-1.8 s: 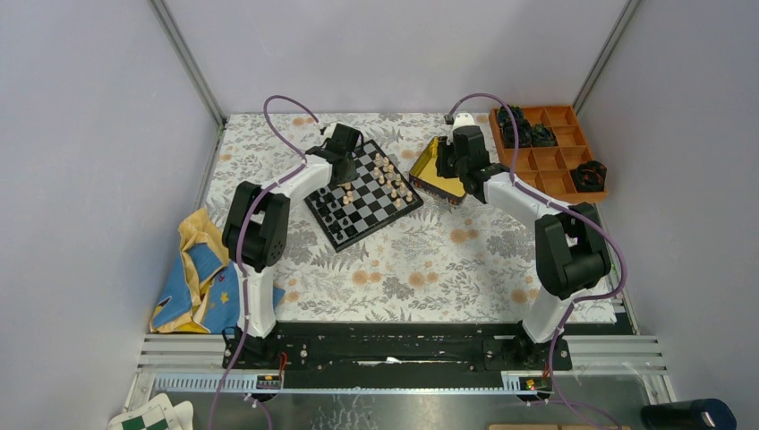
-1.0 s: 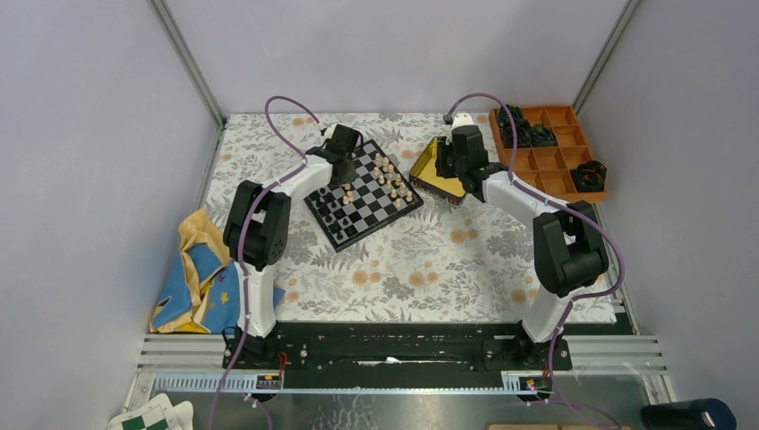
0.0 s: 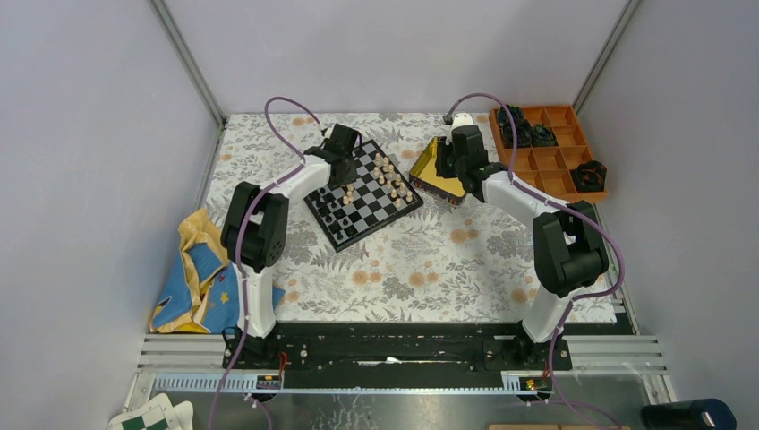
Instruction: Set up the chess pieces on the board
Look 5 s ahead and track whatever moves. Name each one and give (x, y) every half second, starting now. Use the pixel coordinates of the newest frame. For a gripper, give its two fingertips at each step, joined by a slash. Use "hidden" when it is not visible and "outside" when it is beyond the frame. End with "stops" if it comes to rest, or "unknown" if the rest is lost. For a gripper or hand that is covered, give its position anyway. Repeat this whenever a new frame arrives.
cream chess piece: (346, 186) hidden hidden hidden hidden (374, 154) stops
left gripper: (343, 184)/(347, 184) (351, 161)/(355, 161) (360, 151)/(365, 151) (366, 152)/(371, 152) (369, 152)/(374, 152) (371, 152)/(376, 152) (371, 153)/(376, 153) (371, 154)/(377, 154) (370, 154)/(378, 154) (369, 150)/(378, 149) (362, 146)/(372, 145)

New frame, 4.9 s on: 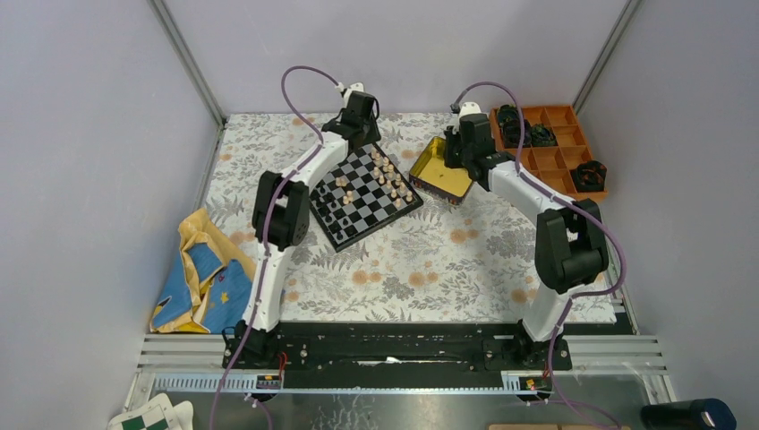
yellow metal tin: (442, 170) (444, 169) (446, 169) (447, 169) (449, 166) (456, 156) (459, 147) (461, 143) stops
left gripper: (366, 144)/(376, 143) (346, 157)/(356, 154) (326, 171)/(335, 167) (313, 186)/(320, 182) (308, 197)/(315, 191) (299, 208)/(305, 202) (292, 217)/(297, 210) (294, 223)/(298, 217) (302, 227)/(305, 221) (307, 223)/(309, 218) (309, 221)/(311, 217)
right gripper: (447, 165)/(457, 166) (434, 183)/(442, 185) (423, 197)/(428, 200) (422, 196)/(427, 198) (426, 188)/(432, 190) (431, 173)/(437, 175) (434, 162)/(439, 165) (429, 157)/(432, 160) (420, 162)/(423, 166) (417, 165)/(419, 168) (414, 167)/(416, 170)

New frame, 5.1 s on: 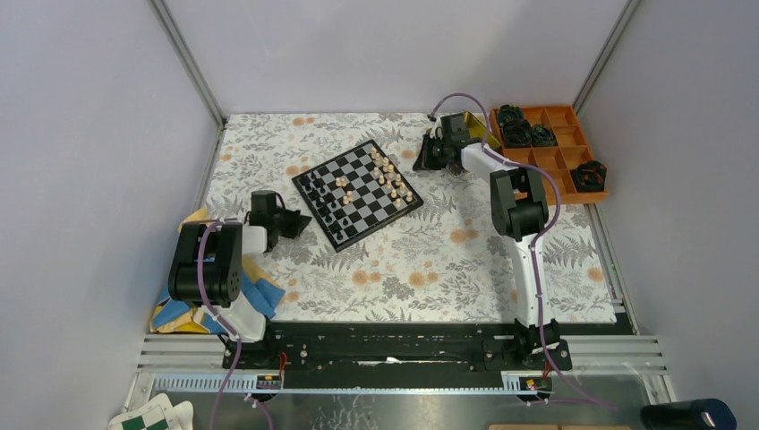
chessboard: (358, 195) (358, 195) (361, 199) (364, 204) (369, 211) (375, 221) (378, 226) stops
cream chess piece: (375, 156) (375, 156) (378, 160) (382, 164) (386, 171) (391, 179) (395, 183) stops
cream chess piece: (350, 194) (350, 194) (353, 198) (356, 202) (361, 210) (367, 221) (370, 226) stops
cream chess piece: (339, 182) (339, 182) (343, 185) (346, 189) (350, 196) (356, 206) (358, 211) stops
left gripper: (310, 221)/(311, 216) (312, 221)/(313, 216) (314, 225)/(315, 220) (316, 229)/(317, 224) (320, 237)/(322, 232) (327, 248)/(328, 243) (331, 253)/(332, 249) (331, 256)/(333, 251) (328, 259)/(329, 254) (325, 263)/(328, 257) (318, 262)/(323, 255)
right gripper: (413, 167)/(415, 171) (406, 170)/(408, 173) (408, 175)/(410, 179) (409, 181)/(412, 184) (414, 187)/(416, 191) (421, 195)/(423, 199) (424, 201)/(427, 205) (425, 205)/(427, 209) stops

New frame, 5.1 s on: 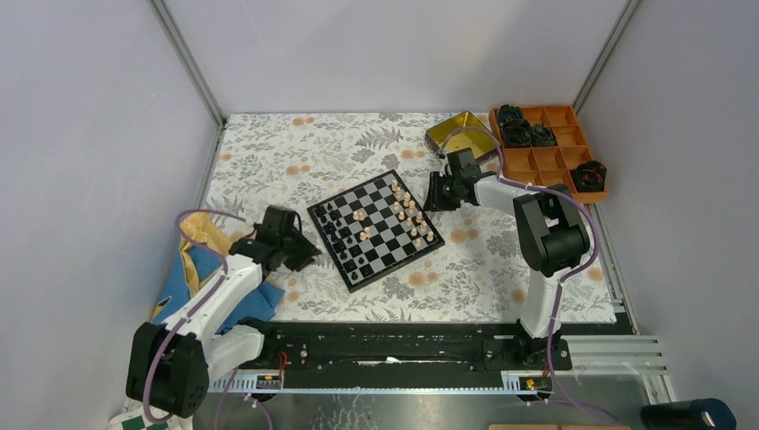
left gripper: (314, 259)/(319, 252) (333, 230)/(341, 225) (364, 228)/(374, 228) (365, 230)/(373, 230) (367, 229)/(373, 229) (371, 219)/(377, 219) (375, 210)/(380, 210) (379, 200)/(383, 200) (381, 185)/(386, 185) (380, 176)/(385, 176) (382, 174)/(386, 174)
right gripper: (425, 208)/(431, 210) (426, 195)/(433, 197) (427, 182)/(435, 185) (426, 177)/(435, 179) (427, 175)/(437, 177) (428, 174)/(437, 177) (429, 174)/(438, 176) (429, 173)/(439, 176) (430, 173)/(441, 176) stops

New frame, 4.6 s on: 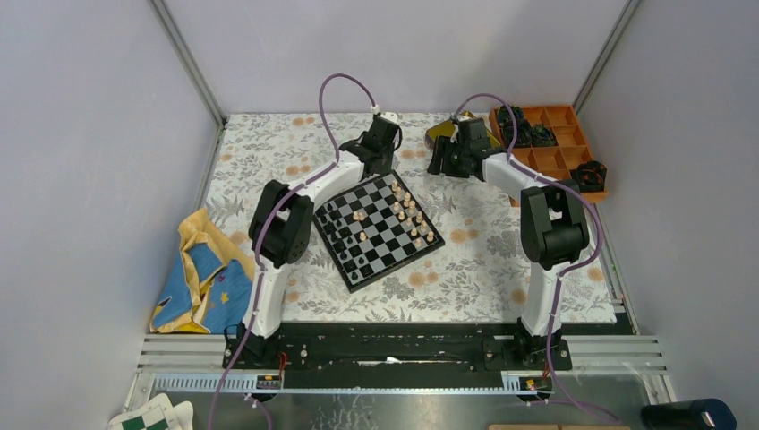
left gripper: (379, 173)/(384, 173) (383, 174)/(387, 174) (385, 176)/(390, 176) (386, 177)/(392, 177) (385, 176)/(394, 176) (374, 175)/(385, 175) (356, 191)/(366, 191) (350, 211)/(359, 211) stops

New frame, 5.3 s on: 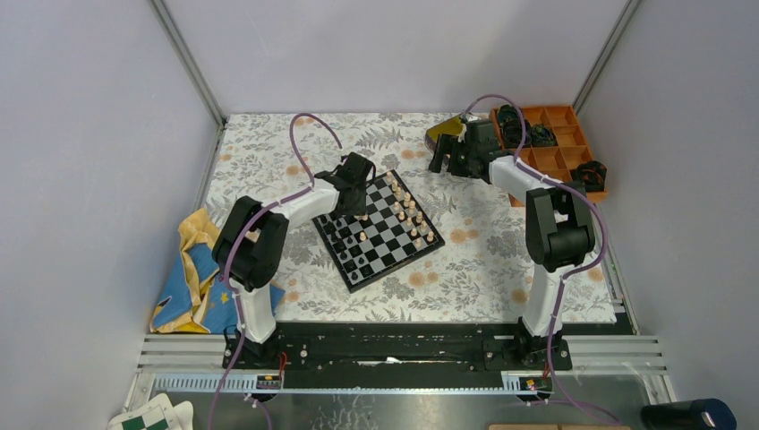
cream chess piece: (357, 215) (357, 215) hidden hidden hidden hidden hidden (382, 184) stops
left gripper: (355, 215)/(359, 215) (355, 214)/(359, 214) (368, 185)/(373, 185) (377, 184)/(382, 184) (378, 183)/(383, 183) (379, 184)/(384, 184) (379, 184)/(384, 184) (378, 183)/(386, 183) (375, 182)/(384, 182) (367, 191)/(376, 191) (362, 220)/(371, 220)

